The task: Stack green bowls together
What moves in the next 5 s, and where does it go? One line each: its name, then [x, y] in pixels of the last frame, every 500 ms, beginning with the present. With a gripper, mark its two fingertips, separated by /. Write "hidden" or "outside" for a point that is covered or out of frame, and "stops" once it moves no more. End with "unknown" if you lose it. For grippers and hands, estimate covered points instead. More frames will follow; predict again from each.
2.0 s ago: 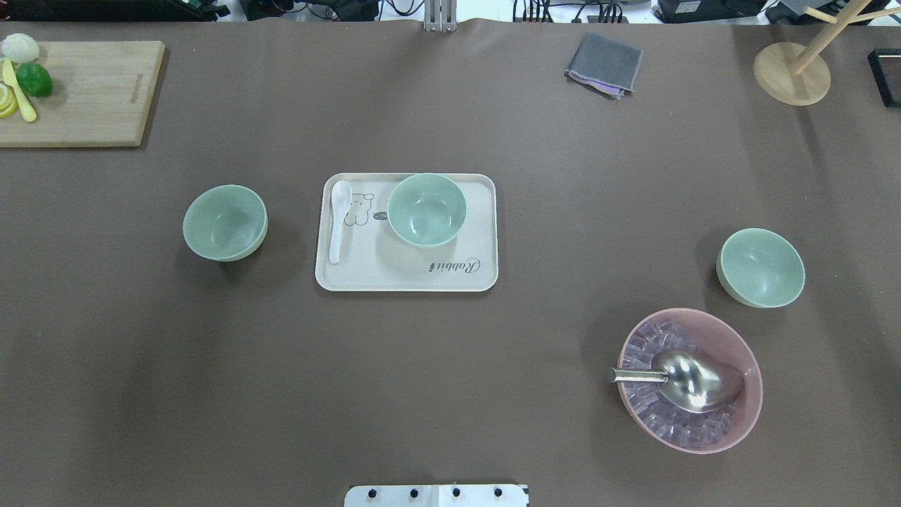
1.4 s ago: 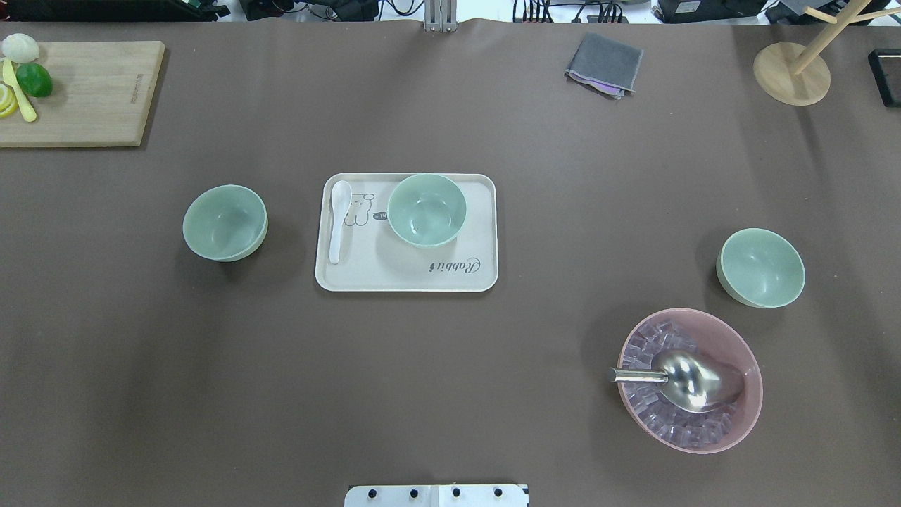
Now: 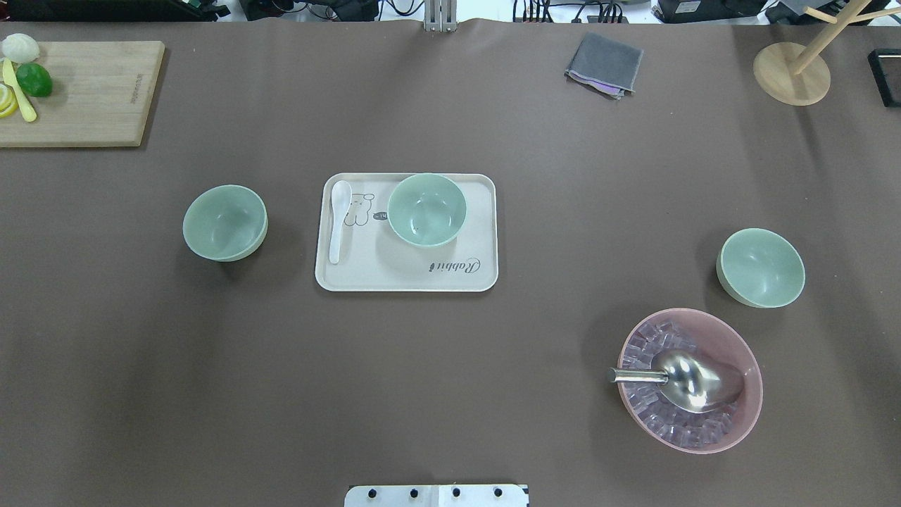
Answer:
robot's left gripper: outside outside outside outside outside outside outside outside [66, 140]/[122, 140] [130, 176]/[185, 177] [163, 206]/[212, 209]

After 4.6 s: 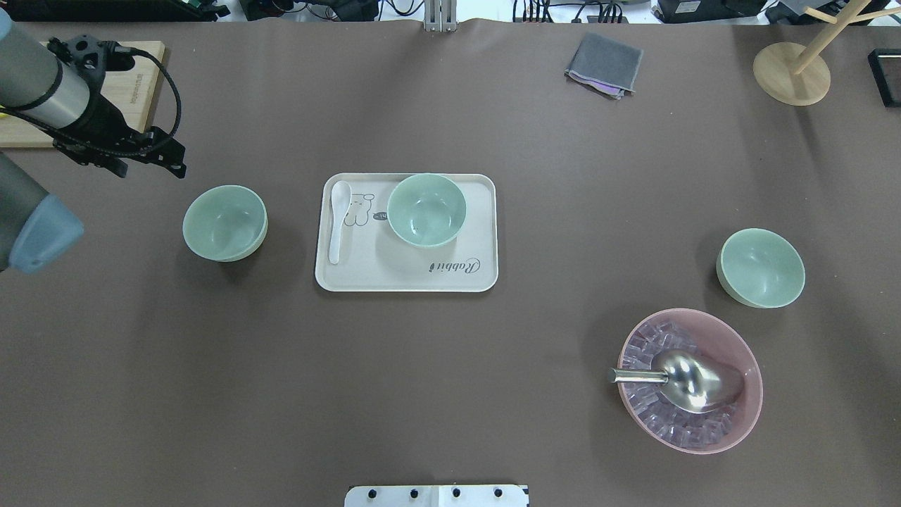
green bowl: [225, 223] [225, 223] [225, 223] [227, 225] [245, 196] [265, 165] [303, 142] [338, 141] [353, 142] [357, 140] [390, 149]
green bowl: [760, 268] [760, 268] [760, 268] [760, 268] [760, 268] [760, 268] [760, 268] [760, 268] [760, 268] [750, 274] [727, 251]
robot's left gripper: [139, 183]/[192, 185] [166, 210]/[213, 212] [175, 217]/[209, 219] [188, 225]/[197, 226] [179, 204]/[181, 204] [220, 162]/[222, 162] [258, 152]/[260, 152] [294, 152]/[296, 151] [310, 155]/[312, 154] [315, 153]/[317, 152] [354, 167]/[356, 166]
robot's right gripper: outside outside [900, 193]/outside [900, 193]/outside [889, 188]/outside [809, 188]/[865, 188] [779, 233]/[832, 227] [782, 263]/[833, 256] [775, 275]/[816, 268] [773, 274]/[778, 273] [755, 247]/[757, 247]

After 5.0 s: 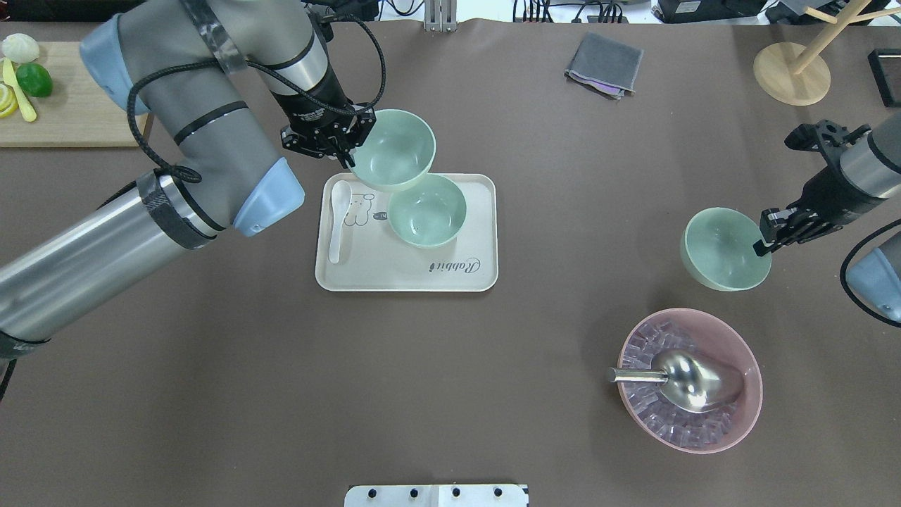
green bowl: [391, 149] [427, 178] [431, 187] [429, 192] [424, 193] [427, 198] stops
green bowl: [726, 249] [714, 219] [709, 211] stops
robot's left gripper: [356, 168]/[358, 167] [391, 195]/[393, 195] [394, 204]/[396, 204] [387, 205]/[389, 205] [384, 206]/[386, 205] [387, 207]/[389, 206] [392, 215]/[394, 214] stops
robot's right gripper: [754, 246]/[757, 246] [743, 222]/[745, 223] [738, 215]/[740, 216] stops

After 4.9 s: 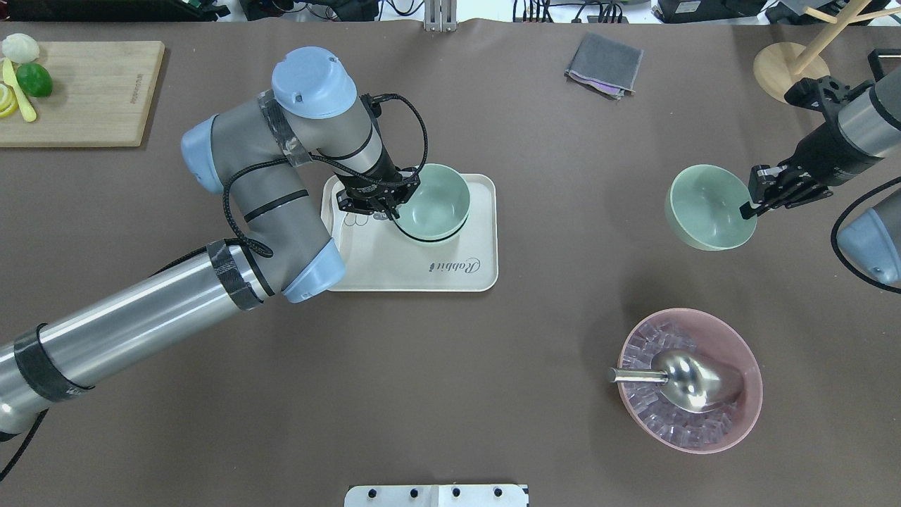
green bowl: [710, 208] [710, 208] [710, 208] [710, 208] [710, 208] [704, 200] [653, 167] [549, 142] [462, 164] [442, 187] [437, 195]
robot's left gripper: [392, 214]/[394, 214] [392, 215]/[394, 214] [391, 215]/[393, 215] [391, 216]/[393, 216] [391, 217]/[394, 216] [378, 213]/[411, 202] [340, 197]/[391, 179] [238, 183]/[291, 169] [167, 180]/[222, 169] stops
robot's right gripper: [742, 215]/[744, 215] [742, 215]/[744, 215] [742, 215]/[744, 215] [742, 215]/[744, 216] [742, 215]/[744, 216] [738, 211]/[740, 212] [702, 171]/[704, 171] [582, 155]/[584, 155] [498, 177]/[501, 177] [481, 198]/[483, 198] [476, 208]/[479, 208]

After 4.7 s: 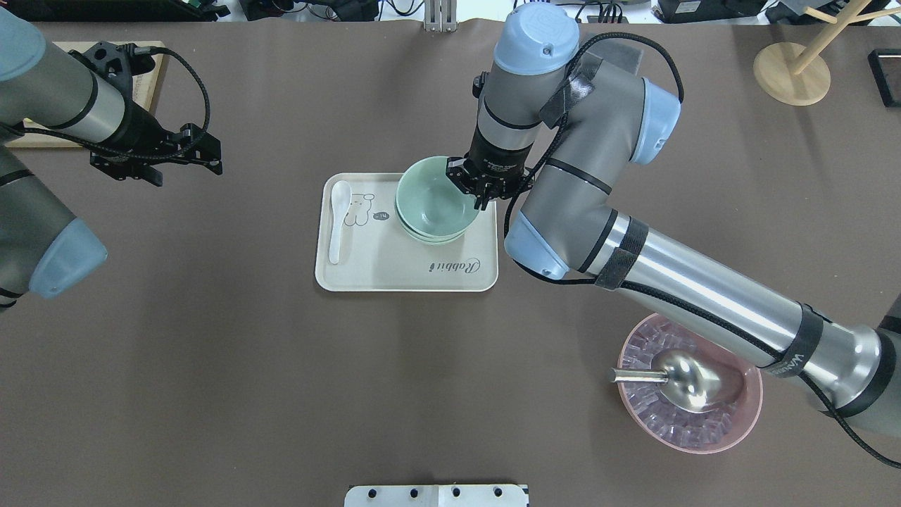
robot's left gripper: [162, 180]/[217, 169] [164, 180]/[219, 170] [167, 181]/[222, 171] [170, 180]/[225, 169] [171, 180]/[226, 169] [171, 179]/[226, 169] [171, 179]/[226, 169] [172, 179]/[227, 169] [170, 177]/[225, 167] [104, 171]/[162, 159] outside/[49, 157]
robot's right gripper: [478, 205]/[481, 205] [475, 208]/[477, 209] [471, 204]/[473, 204] [473, 201]/[475, 202] [468, 202]/[471, 203] [467, 205]/[470, 206] [469, 207]/[471, 207] [461, 206]/[475, 209] [455, 177]/[507, 190] [553, 175]/[609, 185] [764, 174]/[822, 167]

